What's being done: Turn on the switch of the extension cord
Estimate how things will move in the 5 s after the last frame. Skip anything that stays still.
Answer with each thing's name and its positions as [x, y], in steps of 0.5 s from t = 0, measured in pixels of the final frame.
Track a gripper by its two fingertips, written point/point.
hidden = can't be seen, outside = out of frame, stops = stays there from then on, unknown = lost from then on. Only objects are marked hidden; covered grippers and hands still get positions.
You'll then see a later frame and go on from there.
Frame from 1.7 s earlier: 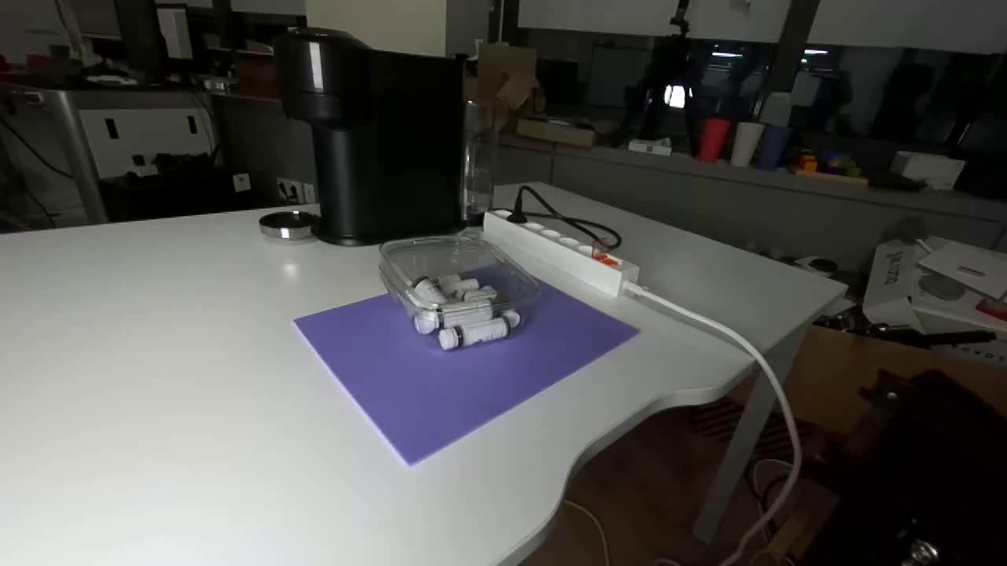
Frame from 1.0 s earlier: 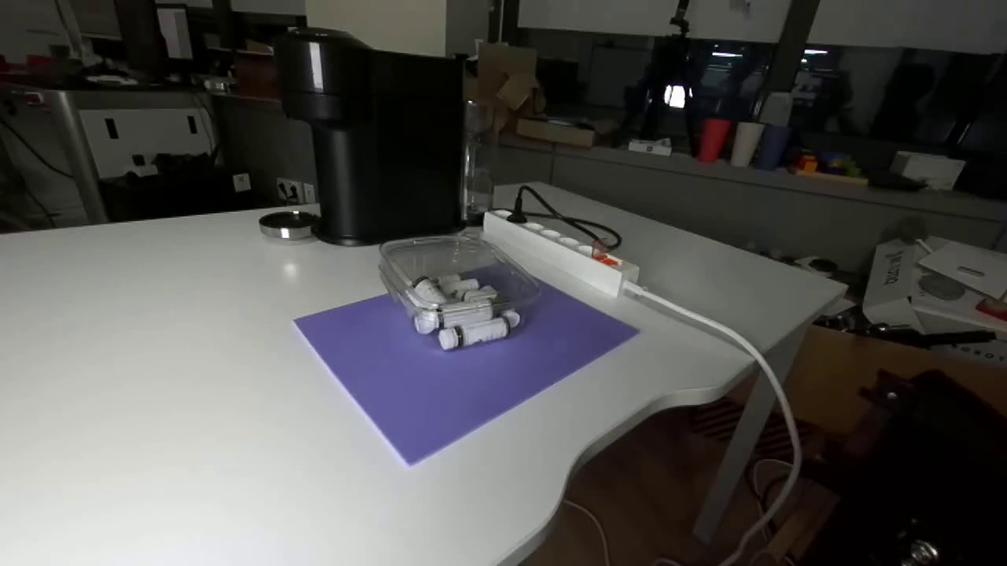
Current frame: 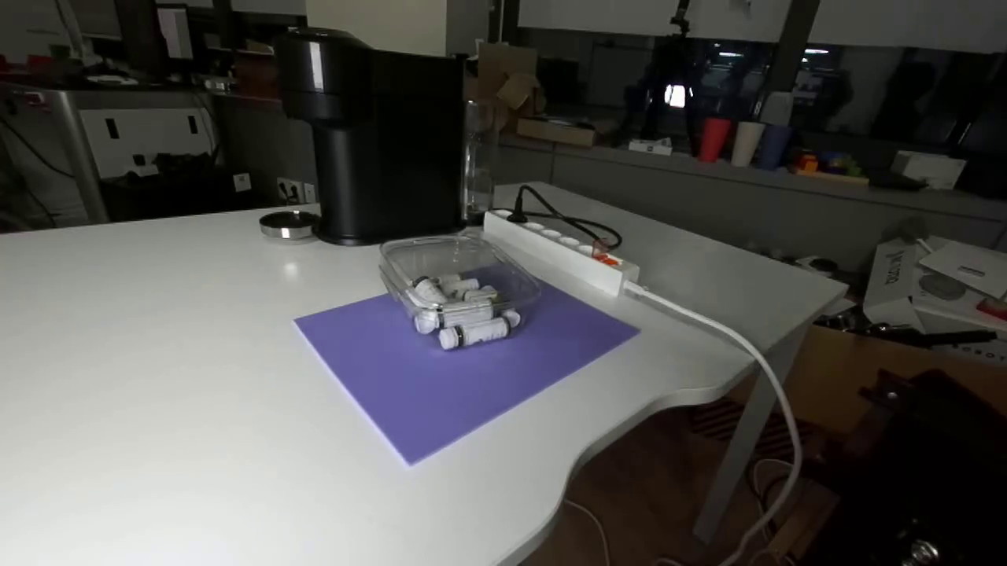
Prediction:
gripper: outside [696, 80]/[657, 59] [719, 96]/[712, 94] [707, 100]/[707, 100] [693, 123]/[692, 123] [674, 159]/[673, 159] [642, 183]/[641, 183] [612, 200]/[611, 200] [604, 195]/[604, 196] [616, 205]/[615, 205] [612, 210]/[611, 210]

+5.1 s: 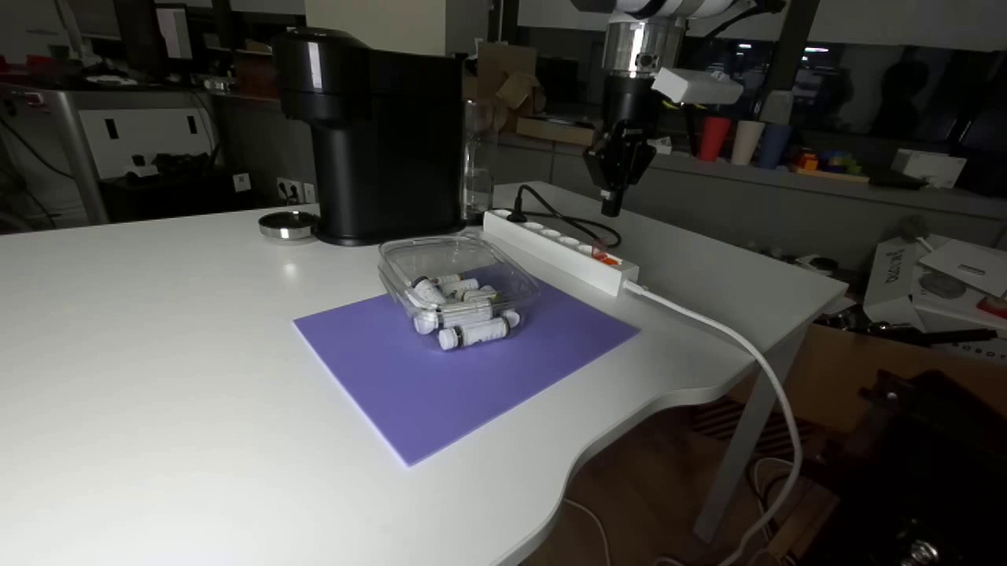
gripper: [611, 213]/[611, 213] [612, 237]/[612, 237] [625, 253]/[625, 253] [616, 248]/[616, 248] [607, 250]/[607, 250] [607, 254]/[607, 254] [611, 256]/[611, 256] [611, 256]/[610, 257] [600, 258]/[600, 258] [599, 257]/[599, 257] [615, 215]/[610, 215]

